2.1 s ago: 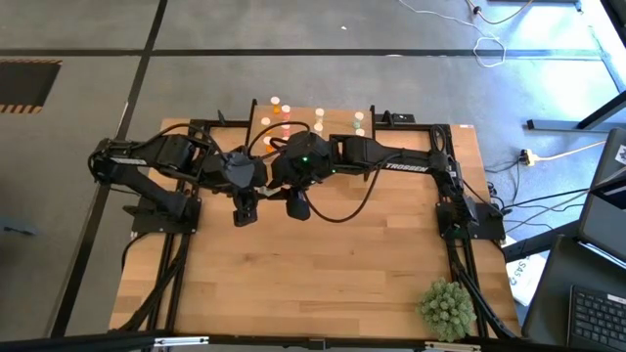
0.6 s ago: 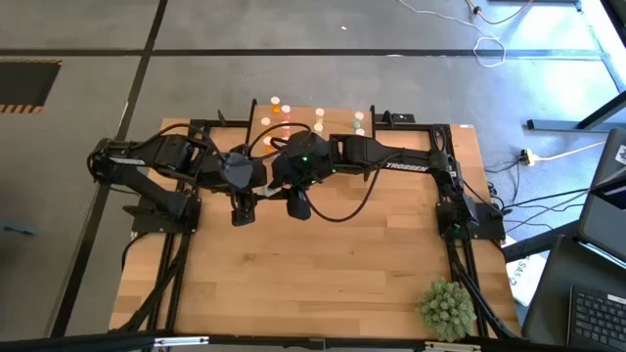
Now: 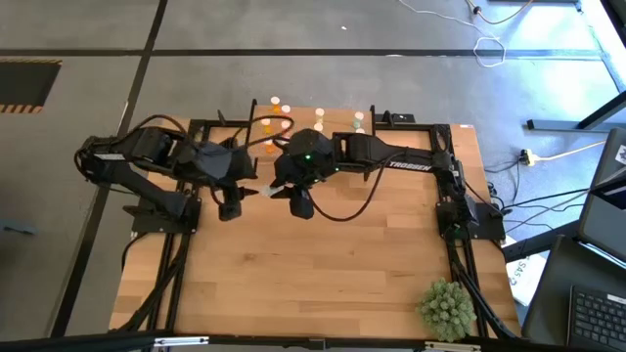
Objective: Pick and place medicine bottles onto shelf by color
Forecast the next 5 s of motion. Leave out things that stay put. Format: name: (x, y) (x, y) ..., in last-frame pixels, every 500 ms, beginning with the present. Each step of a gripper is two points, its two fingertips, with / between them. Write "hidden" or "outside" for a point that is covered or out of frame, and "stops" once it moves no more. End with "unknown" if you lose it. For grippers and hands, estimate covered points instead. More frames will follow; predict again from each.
green medicine bottle with white cap: (273, 191) (306, 169) (333, 155) (358, 149) (367, 145) (363, 149) (359, 153) stops
robot's left gripper: (258, 178)/(259, 192) (247, 170)/(248, 184) (247, 169)/(248, 182) (245, 166)/(246, 179) (244, 166)/(245, 179) (243, 160)/(245, 173) (244, 159)/(246, 172) stops
robot's right gripper: (272, 197)/(271, 188) (301, 173)/(301, 164) (328, 165)/(329, 155) (353, 156)/(355, 147) (363, 148)/(366, 140) (336, 152)/(340, 144) (352, 151)/(358, 147) (352, 154)/(359, 151) (350, 154)/(357, 152) (353, 148)/(360, 146) (351, 149)/(358, 147)

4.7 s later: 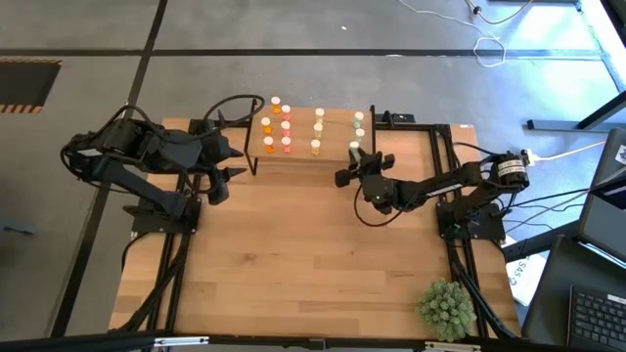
robot's right gripper: (350, 150)/(357, 147) (351, 150)/(358, 148) (351, 150)/(358, 148) (348, 152)/(358, 149) (351, 150)/(362, 147) (353, 149)/(363, 146) (351, 152)/(362, 149) (354, 153)/(365, 150) (354, 153)/(365, 150) (360, 154)/(371, 151) (371, 160)/(383, 156)

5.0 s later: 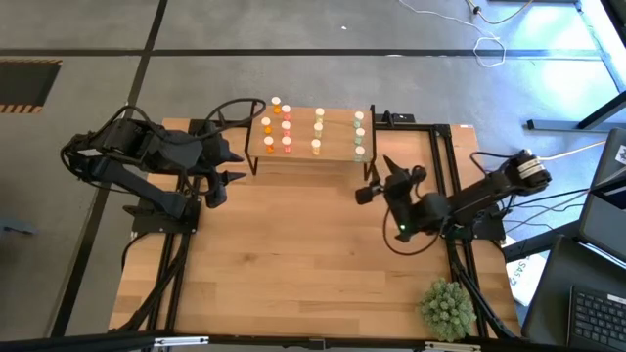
robot's left gripper: (245, 161)/(247, 174) (242, 161)/(244, 175) (237, 160)/(238, 168) (218, 160)/(218, 160) (210, 157)/(210, 157) (195, 159)/(195, 159) (199, 172)/(199, 172) (203, 175)/(203, 175) (212, 178)/(212, 178) (236, 191)/(236, 191) (247, 202)/(247, 202)
robot's right gripper: (371, 160)/(383, 156) (383, 165)/(384, 165) (373, 172)/(373, 172) (378, 164)/(378, 164) (344, 219)/(344, 219) (380, 209)/(380, 209) (399, 199)/(399, 199) (417, 196)/(417, 196) (421, 198)/(421, 198) (405, 207)/(405, 207) (403, 212)/(403, 212)

